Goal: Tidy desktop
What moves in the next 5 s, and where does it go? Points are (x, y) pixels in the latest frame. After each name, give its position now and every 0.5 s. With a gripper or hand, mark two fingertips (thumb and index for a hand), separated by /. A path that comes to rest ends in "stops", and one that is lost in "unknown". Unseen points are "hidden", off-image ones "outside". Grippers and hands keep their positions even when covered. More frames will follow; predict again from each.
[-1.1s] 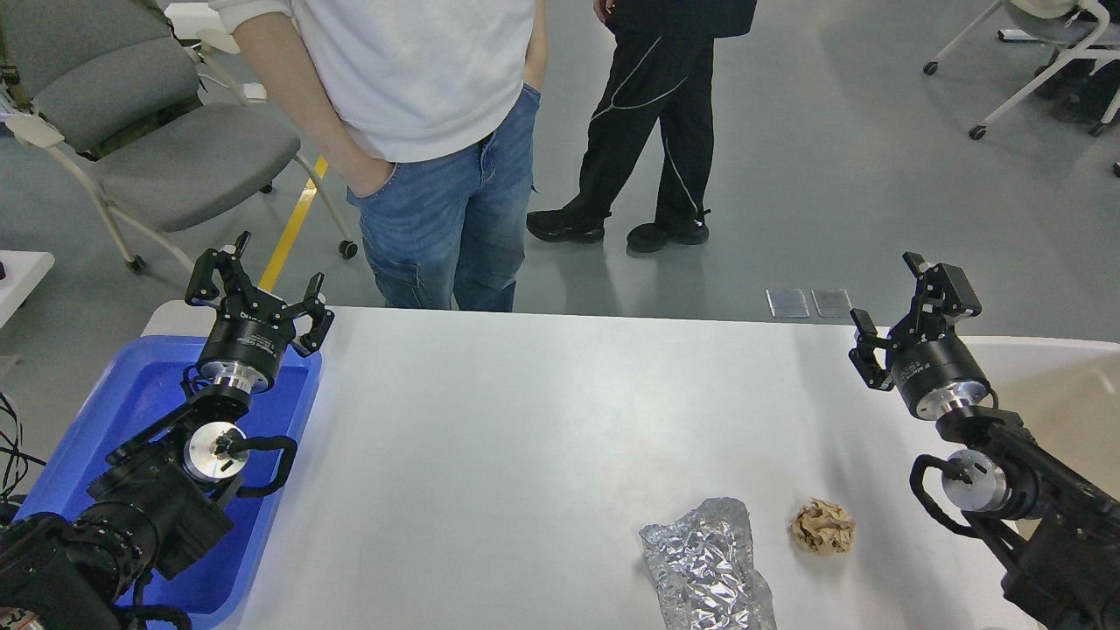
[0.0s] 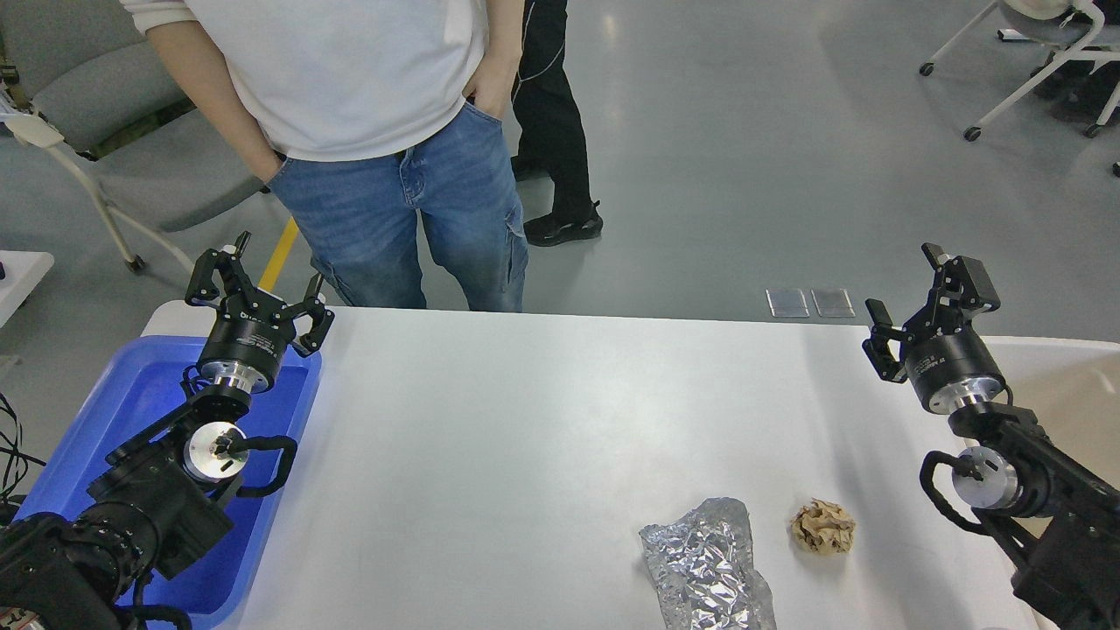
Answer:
white paper cup: hidden hidden hidden hidden hidden hidden hidden hidden hidden (1065, 496) (1056, 371)
hand of person in black on the left: outside outside outside outside (620, 8)/(623, 23) (629, 30)/(637, 48) (613, 65)/(621, 85) (623, 85)/(628, 105) (637, 106)/(636, 126) (631, 114)/(630, 135) (556, 106)/(556, 129)
hand of person in black on the right: outside outside outside outside outside outside (551, 4)/(539, 22) (560, 15)/(547, 38) (570, 24)/(559, 51) (561, 31)/(550, 59) (483, 26)/(474, 54)
hand of person in white on the left: (283, 164)/(289, 196) (278, 102)/(283, 128) (283, 31)/(283, 51) (250, 23)/(250, 42) outside outside outside outside outside outside outside
hand of person in white on the right: (465, 93)/(476, 133) (452, 86)/(458, 127) (439, 63)/(444, 101) (299, 81)/(314, 102) (146, 52)/(150, 66) (86, 81)/(70, 93) outside outside outside outside outside
robot's right gripper: (942, 244)/(888, 293) (919, 239)/(879, 299) (955, 267)/(970, 326) (999, 482)/(1069, 507) outside outside outside outside (1039, 581)/(1039, 581) (1079, 438)/(1079, 438) (1068, 336)/(1068, 336)

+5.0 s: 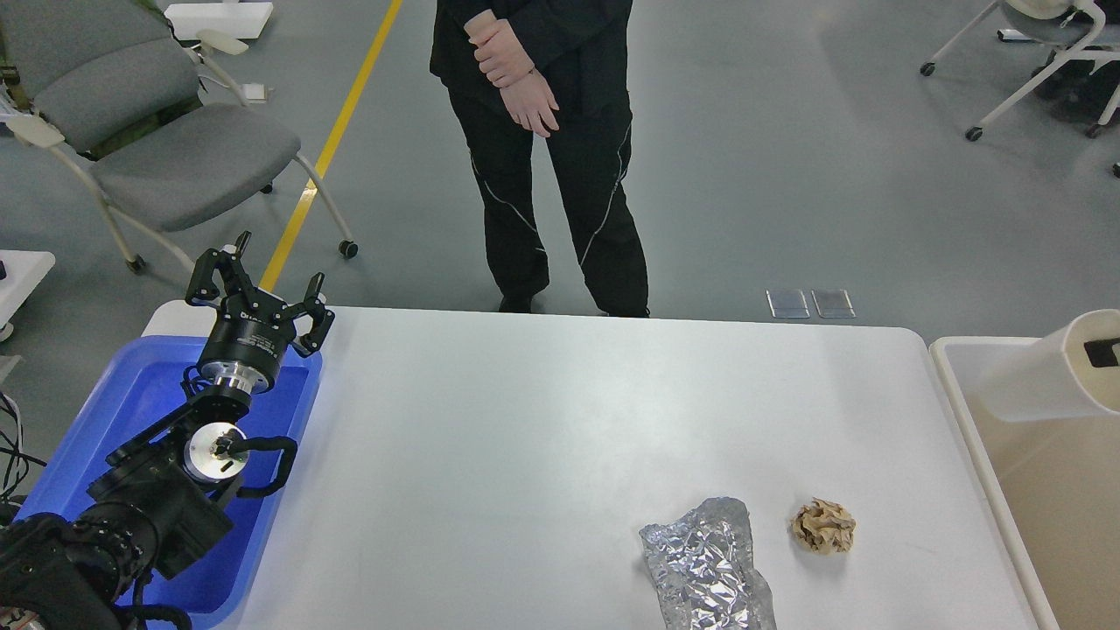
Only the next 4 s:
white paper cup: (1055, 373) (1068, 332) (1077, 326) (1103, 403) hidden hidden hidden hidden hidden
hand of person in black on the left: (557, 107)/(557, 130) (558, 97)/(558, 122) (579, 89)/(581, 113) (588, 65)/(592, 89) (589, 57)/(593, 79) (589, 49)/(594, 68) (585, 41)/(589, 60) (574, 10)/(575, 28) outside
hand of person in black on the right: (483, 26)/(474, 54) (481, 21)/(472, 49) (504, 15)/(495, 41) (517, 0)/(504, 17) (519, 0)/(508, 16) (522, 0)/(511, 15) (527, 0)/(516, 11) outside outside
robot's right gripper: (1066, 339)/(1066, 339) (1109, 302)/(1109, 302) outside outside outside outside outside (1102, 403)/(1070, 463) (984, 256)/(921, 300)

